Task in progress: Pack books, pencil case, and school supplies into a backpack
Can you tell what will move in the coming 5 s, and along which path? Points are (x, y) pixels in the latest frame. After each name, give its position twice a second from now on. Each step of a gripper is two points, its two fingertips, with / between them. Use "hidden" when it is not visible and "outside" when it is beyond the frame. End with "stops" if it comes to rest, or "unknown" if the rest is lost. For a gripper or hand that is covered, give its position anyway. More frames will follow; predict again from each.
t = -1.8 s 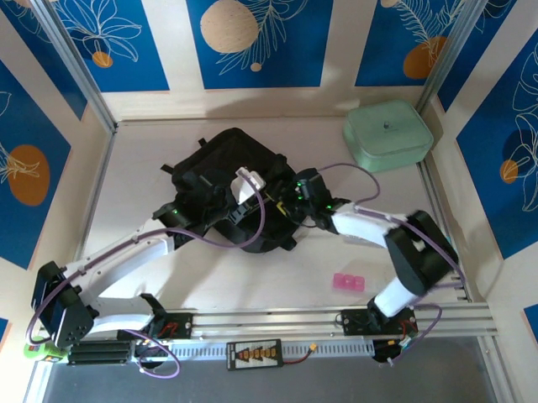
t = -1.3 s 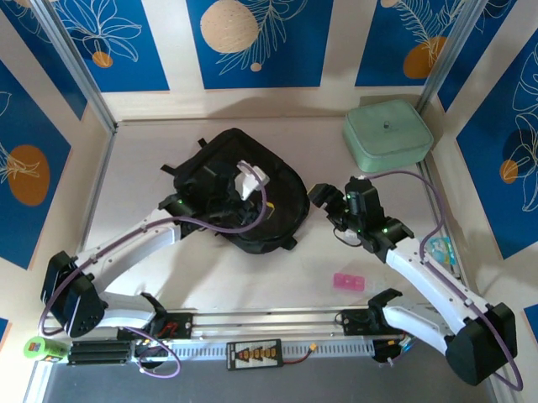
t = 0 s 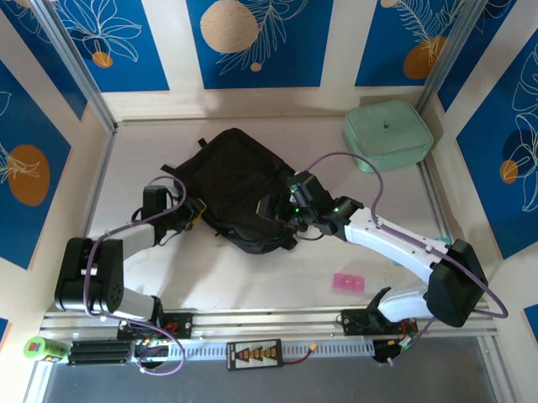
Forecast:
black backpack: (240, 190) (240, 189) (244, 186) (247, 184) stops
robot's left gripper: (198, 213)/(203, 205) (203, 203)/(203, 203) (211, 191)/(211, 190) (220, 191)/(220, 191) (220, 191)/(220, 190) (221, 191)/(221, 191) (222, 191)/(222, 190) (222, 189)/(222, 189) (222, 189)/(222, 189) (222, 190)/(222, 189) (215, 190)/(215, 190)
robot's right gripper: (269, 203)/(290, 212) (233, 215)/(252, 217) (237, 219)/(256, 221) (249, 207)/(268, 210) (243, 206)/(264, 212) (243, 202)/(261, 207) (255, 217)/(267, 220) (257, 219)/(270, 221) (257, 213)/(264, 213) (261, 214)/(262, 214) (283, 225)/(283, 225)

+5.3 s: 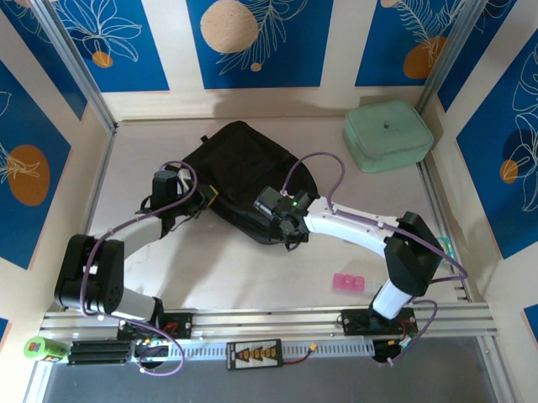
black backpack: (249, 181) (249, 181) (245, 178) (241, 175) stops
robot's left gripper: (214, 191)/(214, 191) (214, 191)/(214, 191) (207, 190)/(207, 189) (195, 191)/(201, 180) (188, 200)/(196, 187) (186, 203)/(195, 189) (188, 209)/(195, 195) (208, 217)/(215, 204) (220, 213)/(226, 202) (228, 205)/(228, 205) (228, 206)/(228, 205)
robot's right gripper: (292, 228)/(293, 228) (285, 230)/(294, 230) (282, 230)/(291, 229) (266, 228)/(275, 225) (257, 233)/(271, 228) (258, 228)/(267, 225) (263, 221)/(263, 221) (261, 227)/(262, 227) (262, 230)/(262, 229) (268, 229)/(268, 229) (287, 220)/(288, 220)

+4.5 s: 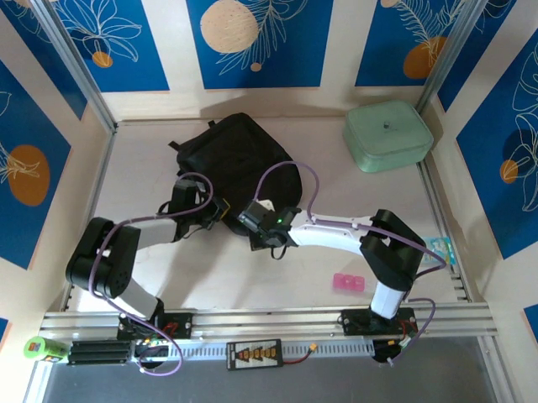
black backpack: (240, 174) (240, 173) (240, 173) (240, 173) (240, 172) (239, 171) (239, 170) (239, 168) (229, 171) (223, 173) (223, 174)
robot's left gripper: (228, 205)/(228, 205) (228, 206)/(228, 205) (228, 205)/(229, 205) (228, 205)/(228, 205) (227, 205)/(228, 205) (225, 204)/(225, 204) (229, 198)/(229, 197) (225, 197)/(225, 196) (197, 201)/(207, 190) (196, 222)/(203, 207) (200, 218)/(200, 217)
robot's right gripper: (267, 229)/(268, 229) (287, 219)/(288, 219) (276, 224)/(285, 223) (275, 217)/(283, 215) (275, 218)/(282, 217) (285, 213)/(285, 213) (291, 209)/(292, 209) (288, 208)/(289, 208) (254, 215)/(255, 215) (229, 222)/(229, 222) (231, 221)/(233, 221)

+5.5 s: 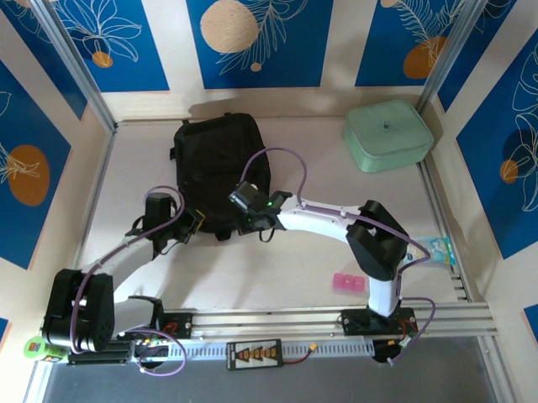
black backpack: (223, 174) (224, 172) (253, 176) (265, 177) (265, 177) (264, 178) (257, 185) (251, 190) stops
robot's left gripper: (199, 217)/(200, 216) (205, 213)/(205, 213) (201, 197)/(206, 192) (201, 216)/(211, 203) (219, 211)/(219, 210) (218, 211)/(219, 210) (218, 214)/(218, 213) (204, 242)/(217, 235) (230, 188)/(244, 184) (252, 173)/(263, 168) (257, 177)/(264, 174)
robot's right gripper: (253, 215)/(253, 214) (275, 211)/(275, 211) (255, 232)/(256, 232) (245, 227)/(246, 227) (261, 228)/(261, 228) (294, 213)/(295, 213) (305, 200)/(305, 200) (304, 214)/(306, 214) (298, 185)/(316, 192) (294, 189)/(311, 197) (294, 190)/(311, 197)

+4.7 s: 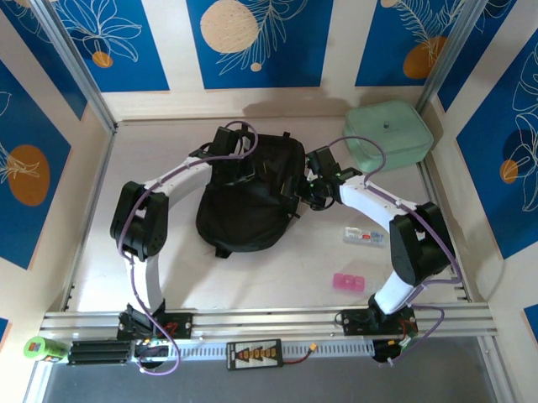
black backpack: (250, 191) (250, 191) (250, 191) (249, 191) (249, 193) (248, 194) (244, 196) (238, 199) (242, 197) (246, 195) (247, 195)
robot's left gripper: (255, 174)/(263, 171) (252, 180)/(262, 176) (254, 179)/(261, 177) (259, 178)/(260, 178) (243, 175)/(244, 175) (204, 174)/(204, 174) (192, 200)/(193, 200) (194, 218)/(211, 213) (230, 240)/(246, 236) (235, 229)/(260, 230) (219, 211)/(246, 212)
robot's right gripper: (294, 189)/(312, 197) (294, 190)/(311, 198) (292, 191)/(309, 199) (292, 192)/(309, 199) (300, 198)/(303, 199) (302, 196)/(304, 197) (289, 183)/(291, 183) (286, 181)/(306, 186) (309, 214)/(328, 222) (349, 233)/(368, 248) (359, 216)/(376, 228)

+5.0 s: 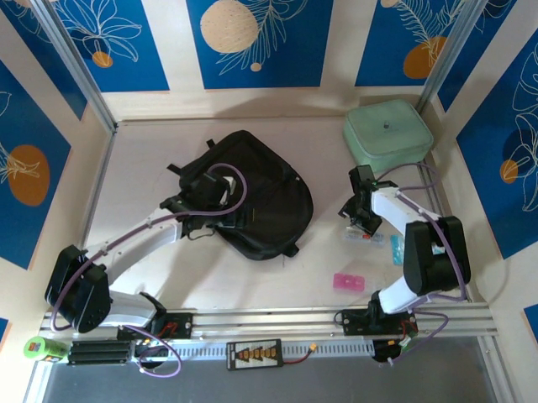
small clear plastic case: (365, 236) (338, 243) (335, 249) (333, 249) hidden hidden hidden hidden hidden hidden hidden
robot's left gripper: (219, 211)/(246, 212) (212, 210)/(239, 209) (209, 209)/(236, 208) (208, 208)/(235, 206) (207, 204)/(234, 203) (229, 187)/(242, 189) (258, 204)/(260, 204) (256, 194)/(270, 198) (242, 186)/(254, 192) (240, 189)/(258, 201) (244, 191)/(257, 201)
robot's right gripper: (358, 216)/(375, 228) (328, 224)/(345, 231) (325, 234)/(349, 247) (323, 244)/(341, 256) (329, 245)/(340, 251) (334, 233)/(346, 238) (336, 226)/(347, 231) (335, 222)/(345, 227) (331, 220)/(342, 225) stops

